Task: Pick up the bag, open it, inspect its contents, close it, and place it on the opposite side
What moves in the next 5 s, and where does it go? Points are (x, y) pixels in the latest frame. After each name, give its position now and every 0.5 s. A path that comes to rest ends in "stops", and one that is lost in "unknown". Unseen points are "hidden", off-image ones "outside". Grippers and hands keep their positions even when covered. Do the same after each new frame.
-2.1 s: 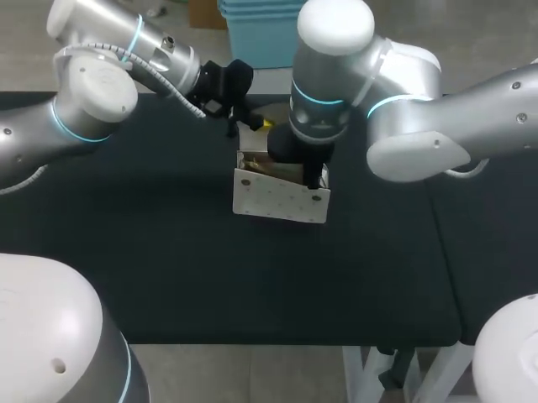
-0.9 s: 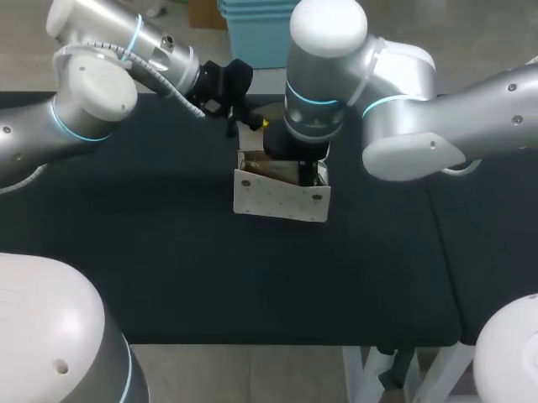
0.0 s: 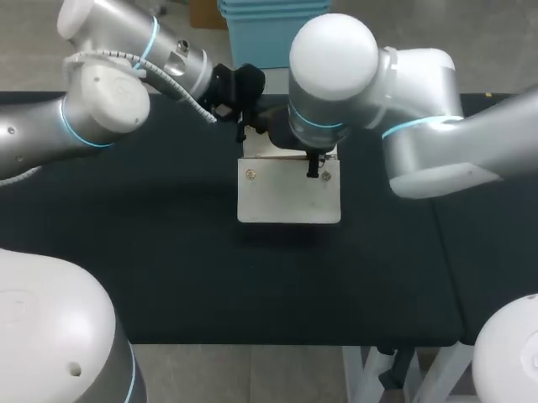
white flap handbag: (289, 166) (292, 169) (288, 168) (285, 169) (282, 170) (284, 169) (285, 168) (284, 169) (283, 175) (281, 179) (279, 182)
robot's left gripper: (273, 125) (273, 124) (270, 123) (269, 126) (270, 127) (271, 124) (272, 124) (270, 124) (273, 138) (272, 140) (268, 149)
robot's right gripper: (314, 146) (317, 154) (312, 158) (310, 162) (309, 162) (311, 155) (316, 153) (317, 154) (316, 175) (317, 179) (306, 201)

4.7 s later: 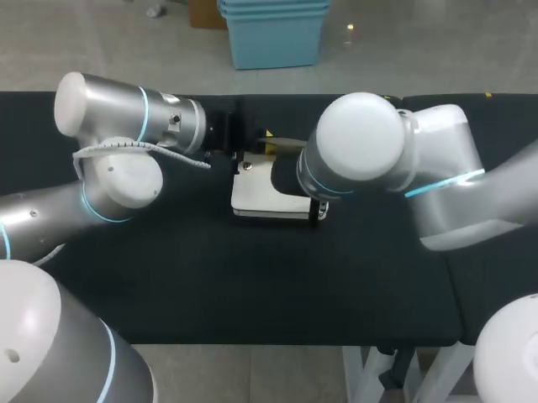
white flap handbag: (280, 181) (279, 184) (278, 187) (277, 189) (276, 191) (276, 194) stops
robot's left gripper: (270, 141) (268, 150) (272, 150) (271, 154) (270, 155) (270, 164) (261, 162) (259, 163) (262, 167) (257, 177) (253, 184)
robot's right gripper: (312, 184) (303, 207) stops

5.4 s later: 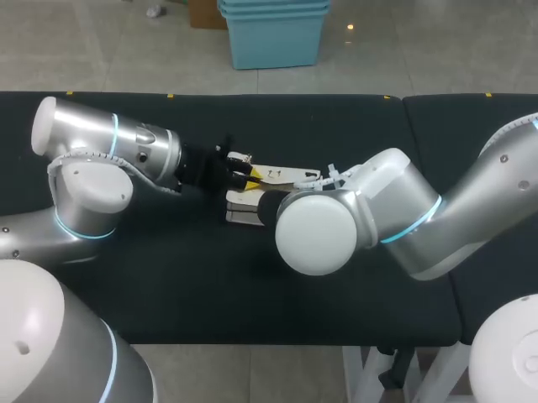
robot's left gripper: (255, 178) (258, 170) (260, 181) (259, 176) (263, 171) (261, 181) (263, 174) (265, 178) (263, 182) (264, 176) (254, 163)

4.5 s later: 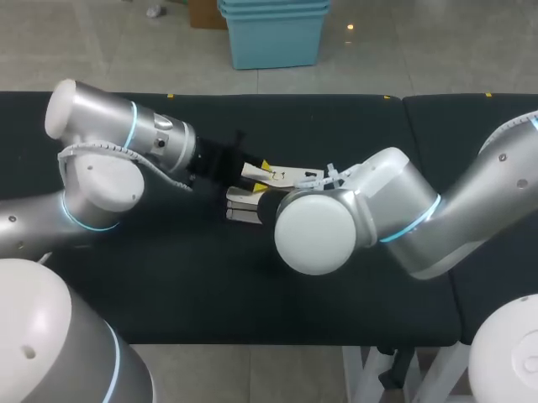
robot's left gripper: (264, 176) (254, 163) (248, 154) (237, 153) (241, 151) (235, 129) (236, 146) (238, 146) (229, 162) (234, 169) (234, 167)
robot's right gripper: (302, 206) (301, 206) (301, 203) (313, 184) (319, 182) (329, 155) (335, 157) (337, 154) (340, 165) (337, 172) (330, 175)

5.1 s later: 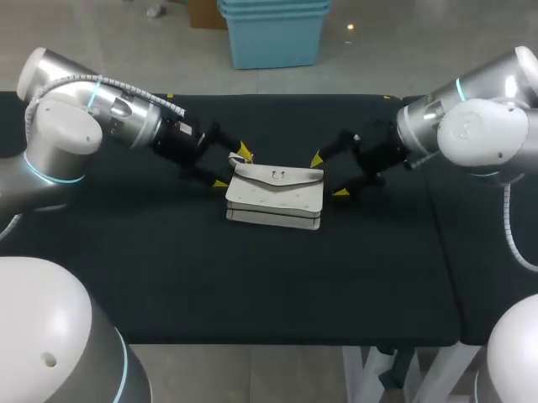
robot's left gripper: (234, 168) (239, 172) (240, 176) (239, 175) (241, 173) (241, 175) (241, 175) (235, 169) (217, 166) (203, 164) (195, 161)
robot's right gripper: (328, 178) (321, 181) (315, 187) (317, 186) (316, 184) (317, 186) (318, 187) (321, 185) (321, 185) (322, 189) (319, 195)

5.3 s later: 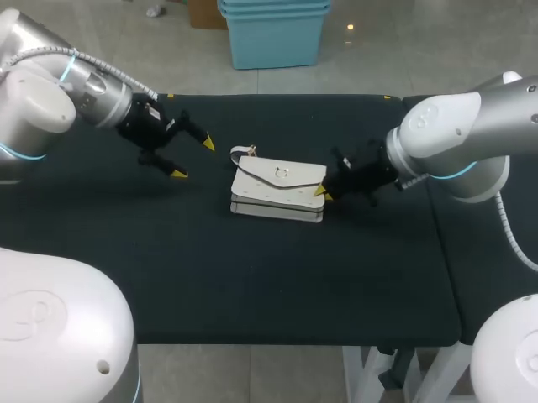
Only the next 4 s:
white flap handbag: (278, 189) (285, 186) (299, 177) (328, 164) (354, 152) (364, 147) (398, 132) (426, 121) (437, 118)
robot's left gripper: (195, 158) (192, 155) (189, 153) (161, 136) (145, 128) (140, 125) (125, 114) (115, 106) (107, 99)
robot's right gripper: (322, 195) (330, 191) (335, 185) (371, 161) (395, 149) (409, 138) (444, 120) (471, 114) (479, 110)

